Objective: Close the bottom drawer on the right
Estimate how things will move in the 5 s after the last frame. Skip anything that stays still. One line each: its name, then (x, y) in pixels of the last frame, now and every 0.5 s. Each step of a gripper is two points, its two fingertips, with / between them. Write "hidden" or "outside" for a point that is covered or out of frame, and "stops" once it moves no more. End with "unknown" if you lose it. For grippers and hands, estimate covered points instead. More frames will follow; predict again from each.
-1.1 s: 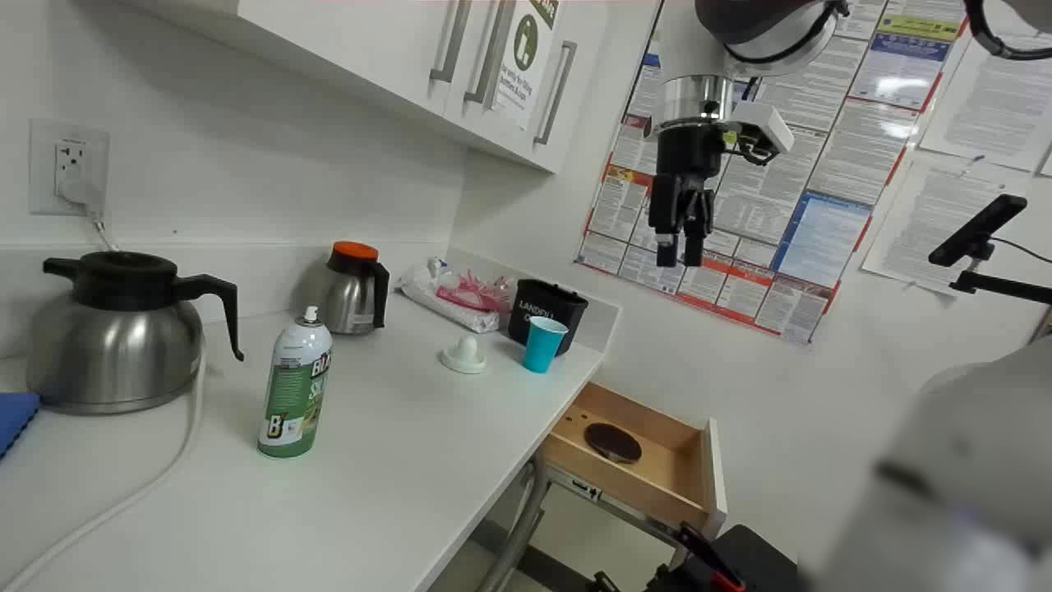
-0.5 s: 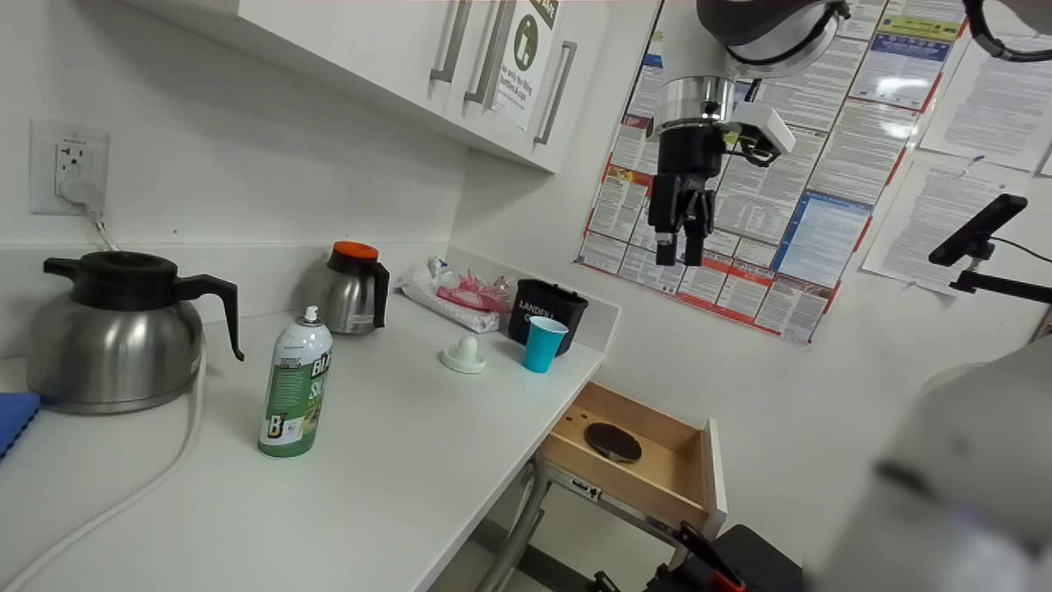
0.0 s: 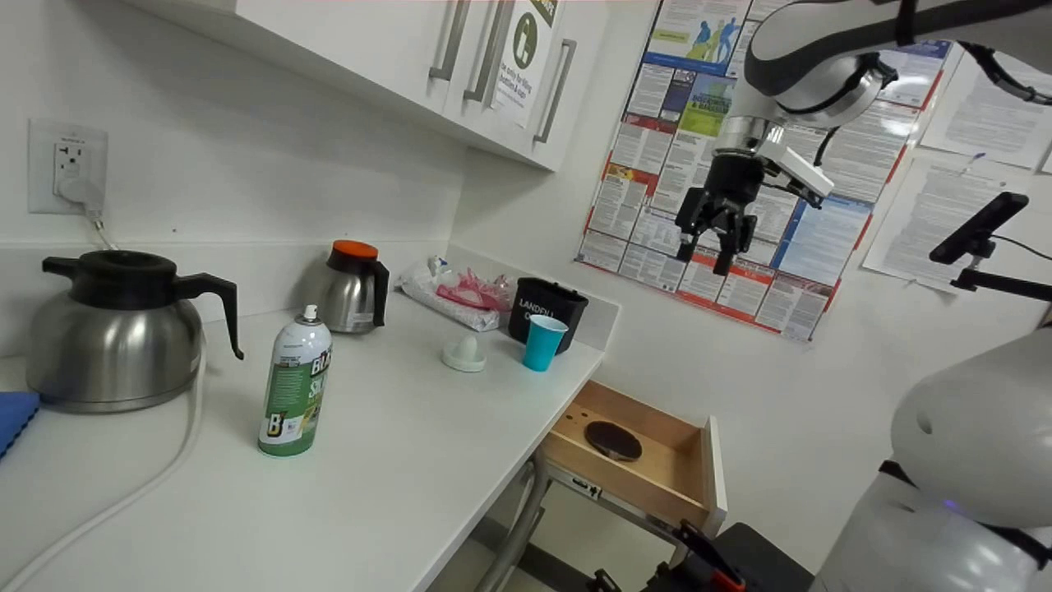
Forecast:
wooden drawer with white front: (631, 459) (631, 459) (631, 459) (631, 459) (631, 459) (631, 459) (631, 459) (631, 459) (631, 459) (630, 458) (608, 451)
dark brown round disc: (613, 442) (613, 442) (613, 442) (613, 442) (613, 442) (613, 442) (613, 442) (613, 442) (613, 442) (612, 442) (590, 433)
gripper: (714, 275)/(682, 262) (741, 322)/(706, 303) (740, 351)/(705, 331) (744, 347)/(711, 318) (748, 375)/(723, 339) (735, 406)/(718, 373) (741, 419)/(735, 407) (743, 442)/(743, 441) (725, 465)/(725, 465) (719, 477)/(719, 477) (689, 465)/(689, 464)

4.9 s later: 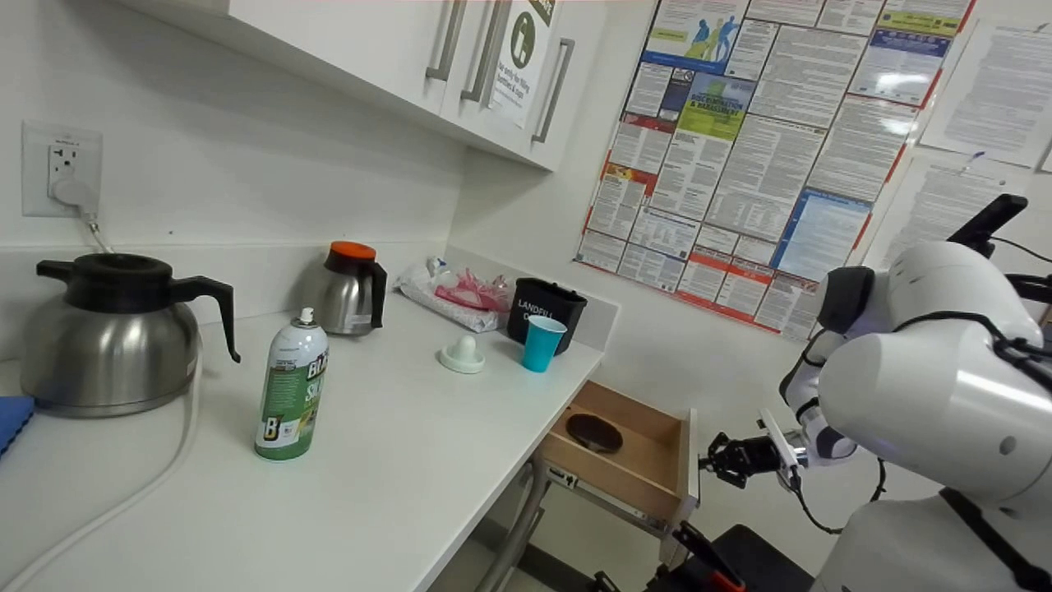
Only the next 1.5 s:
wooden drawer with white front: (612, 452) (580, 440) (541, 424) (519, 414)
dark brown round disc: (593, 434) (566, 422) (542, 411) hidden
gripper: (693, 467)/(693, 466) (663, 448)/(663, 447) (609, 419)/(608, 418) (585, 405)/(585, 405)

